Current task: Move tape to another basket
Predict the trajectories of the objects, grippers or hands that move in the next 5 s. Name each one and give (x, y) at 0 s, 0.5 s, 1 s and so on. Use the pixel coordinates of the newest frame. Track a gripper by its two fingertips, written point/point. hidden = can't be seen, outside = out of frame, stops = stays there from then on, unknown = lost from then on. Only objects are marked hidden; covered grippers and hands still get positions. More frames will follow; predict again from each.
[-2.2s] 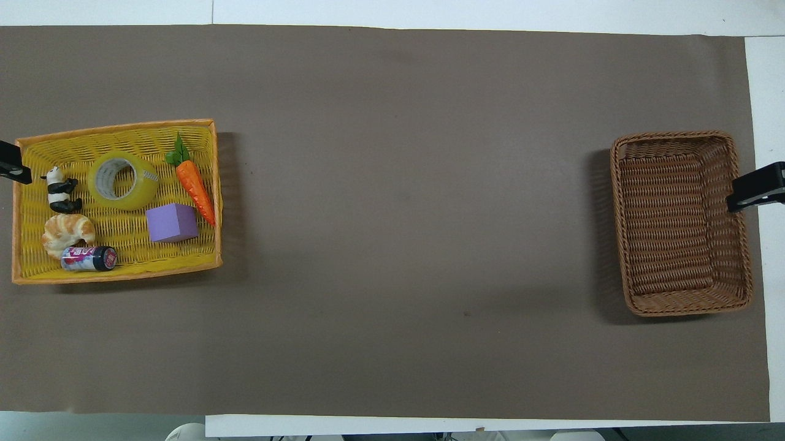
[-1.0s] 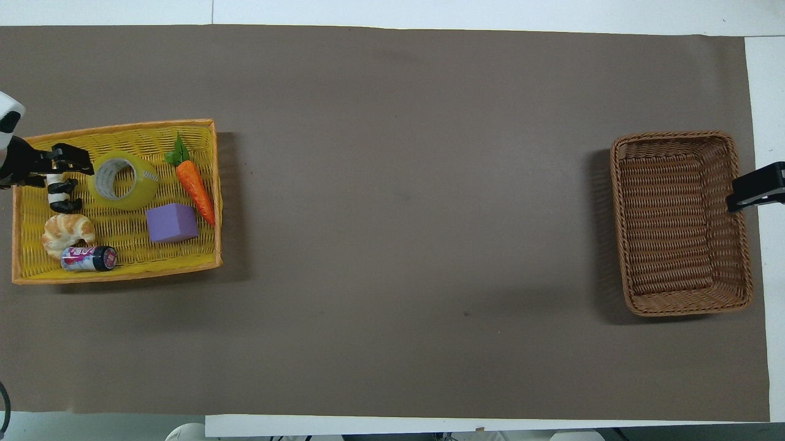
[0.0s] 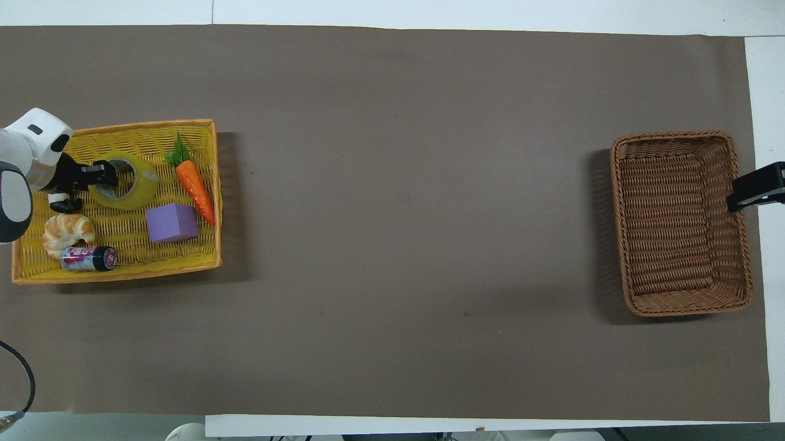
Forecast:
yellow tape roll: (123, 180) (118, 176) (122, 154) (238, 143) (258, 150) (264, 157) stops
robot's left gripper: (111, 183)/(92, 187) (107, 186)/(97, 188) (97, 159)/(87, 161) (240, 160)/(229, 164) (244, 164)/(233, 169) (250, 172)/(238, 176) stops
robot's right gripper: outside/(733, 204) outside/(733, 204) outside/(733, 204) outside/(733, 204) outside/(733, 204) (634, 167)/(587, 163) (395, 150)/(346, 135) (321, 157)/(284, 124) (303, 172)/(264, 139) (306, 176)/(270, 148) (299, 179)/(266, 155)

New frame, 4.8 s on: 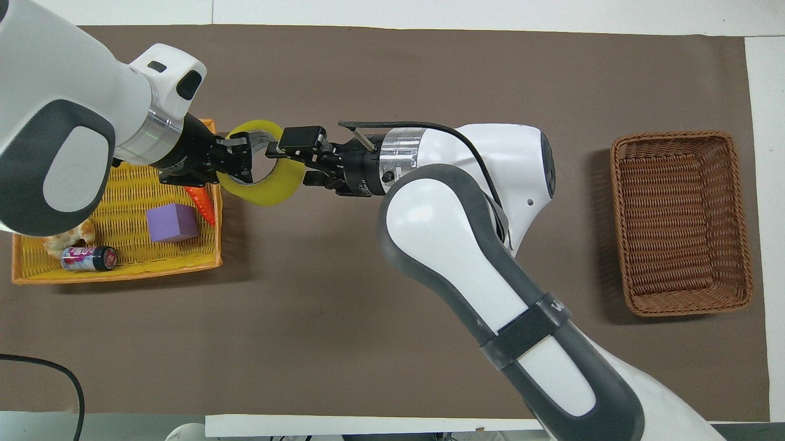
yellow tape roll: (261, 162) (260, 163) (263, 163) (315, 149) (426, 121) (609, 152) (693, 219) (677, 234) (676, 237) (679, 234) (679, 229)
robot's left gripper: (245, 176)/(234, 180) (245, 176)/(233, 181) (247, 171)/(209, 183) (115, 144)/(54, 167) outside outside outside (5, 168)/outside (18, 178)/outside (26, 184)/outside (24, 185)/outside
robot's right gripper: (302, 177)/(268, 151) (290, 177)/(267, 160) (292, 178)/(269, 161) (296, 176)/(273, 160) (433, 135)/(417, 120) (642, 163)/(638, 153) (716, 224)/(715, 219) (695, 238)/(691, 235) (696, 240)/(688, 236) (702, 233)/(691, 233) (730, 200)/(703, 219)

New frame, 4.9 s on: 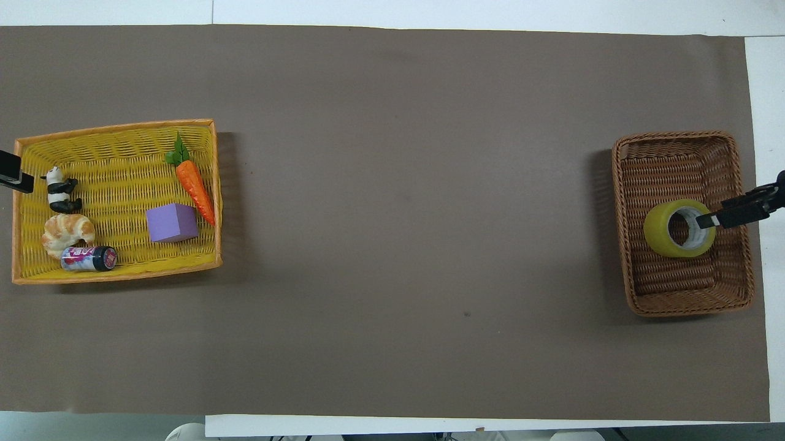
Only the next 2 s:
robot's right gripper: (723, 207)/(699, 222) (738, 186)/(692, 203) outside/(736, 200) outside/(719, 183) outside/(729, 198)

